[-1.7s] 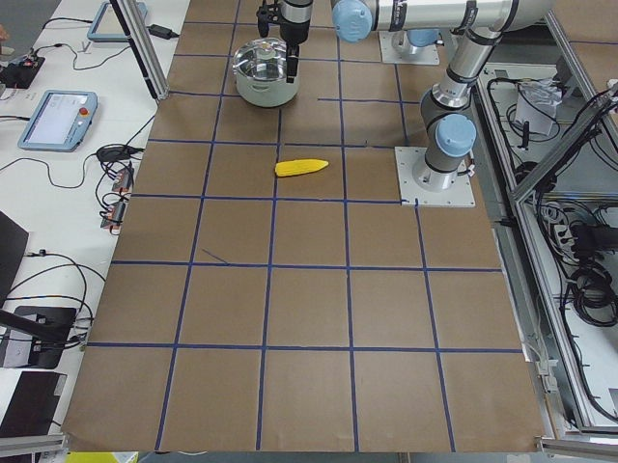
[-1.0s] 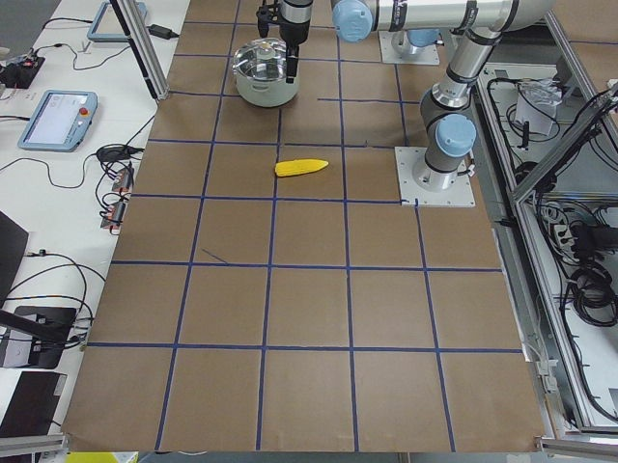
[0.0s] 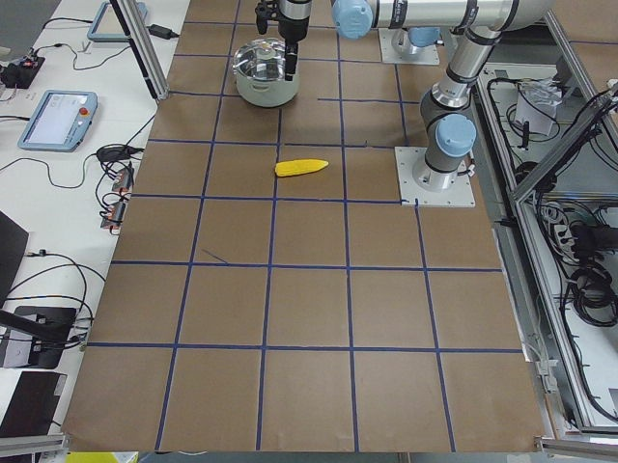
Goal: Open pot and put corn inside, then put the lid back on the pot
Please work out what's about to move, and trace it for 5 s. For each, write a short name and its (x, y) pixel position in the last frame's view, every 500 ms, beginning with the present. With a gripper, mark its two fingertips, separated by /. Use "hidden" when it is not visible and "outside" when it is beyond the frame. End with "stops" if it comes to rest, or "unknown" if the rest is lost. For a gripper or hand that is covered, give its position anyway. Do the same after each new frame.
yellow corn cob: (300, 167) (300, 167) (300, 167) (300, 167) (300, 167) (300, 167) (300, 167) (300, 166) (298, 163) (296, 160) (295, 150)
robot's left gripper: (288, 80)/(288, 59) (289, 79)/(289, 58) (290, 79)/(290, 58) (291, 87)/(291, 66) (294, 135)/(292, 114) (296, 166)/(290, 145) (289, 175)/(283, 155) (290, 174)/(283, 154) (291, 173)/(286, 158) (286, 167)/(284, 161) (285, 154)/(283, 148)
robot's right gripper: outside outside (258, 26)/(258, 12) (253, 43)/(254, 29) (258, 48)/(258, 34) (258, 48)/(259, 33) (261, 52)/(261, 37) (262, 53)/(262, 39) (262, 54)/(263, 43) stops

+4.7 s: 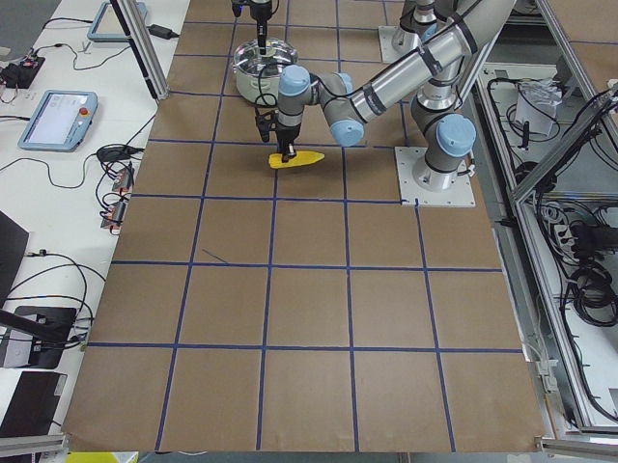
yellow corn cob: (295, 159) (295, 145) (294, 130) (293, 115) (286, 89) (280, 63) (273, 55) (267, 68) (263, 71) stops
glass pot lid: (265, 58) (263, 52) (262, 46) (261, 41) hidden hidden hidden hidden hidden hidden (287, 26)
robot's left gripper: (284, 163)/(282, 157) (285, 149)/(282, 144) (282, 137)/(280, 133) (280, 120)/(279, 116) (280, 93)/(278, 89) (272, 67)/(270, 64) (262, 51)/(258, 48) (261, 52)/(252, 46) (266, 57)/(248, 43) (254, 82)/(249, 60) (268, 81)/(272, 57)
robot's right gripper: (262, 54)/(262, 45) (262, 54)/(262, 46) (262, 53)/(262, 46) (259, 39)/(259, 31) (255, 6)/outside outside outside outside outside outside (286, 14)/(287, 7)

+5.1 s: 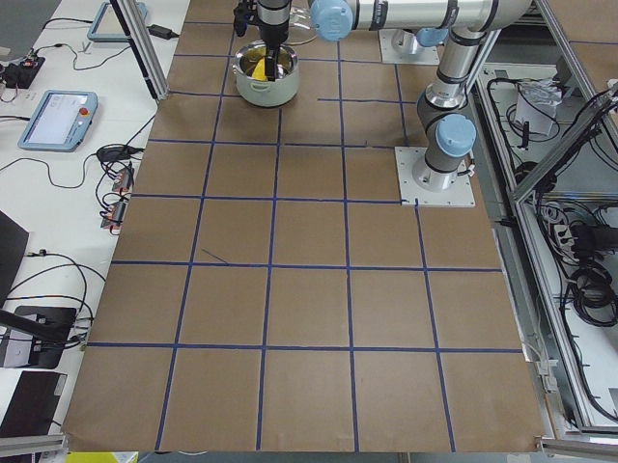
glass pot lid: (287, 26) (281, 35) (276, 44) (271, 52) (270, 55) (268, 57) stops
robot's left gripper: (275, 81)/(279, 57) (292, 84)/(297, 61) (288, 81)/(293, 58) (288, 81)/(293, 58) (290, 82)/(293, 60) (293, 82)/(293, 60) (294, 82)/(292, 60) (295, 76)/(292, 55) (292, 74)/(291, 54) stops
robot's right gripper: (284, 22)/(285, 15) (280, 42)/(280, 34) (271, 44)/(272, 36) (269, 46)/(269, 39) (267, 50)/(268, 42) (267, 53)/(267, 45) (265, 53)/(265, 45) (264, 52)/(264, 44) (264, 53)/(265, 45) (262, 54)/(263, 44) (262, 55)/(263, 40)

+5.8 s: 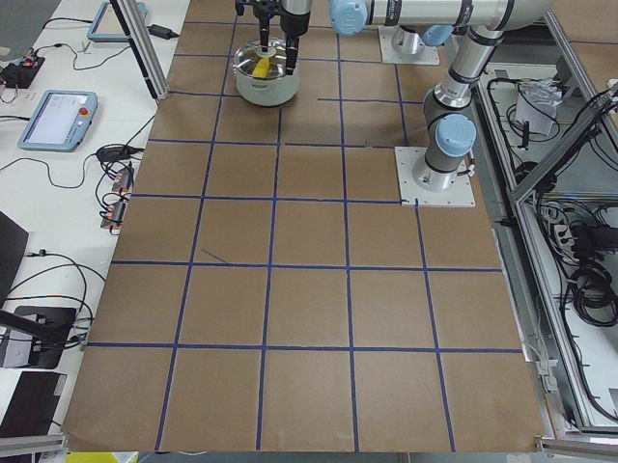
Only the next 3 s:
robot's right gripper: (264, 52)/(264, 35) (261, 50)/(262, 33) (245, 25)/(246, 9) outside outside outside outside

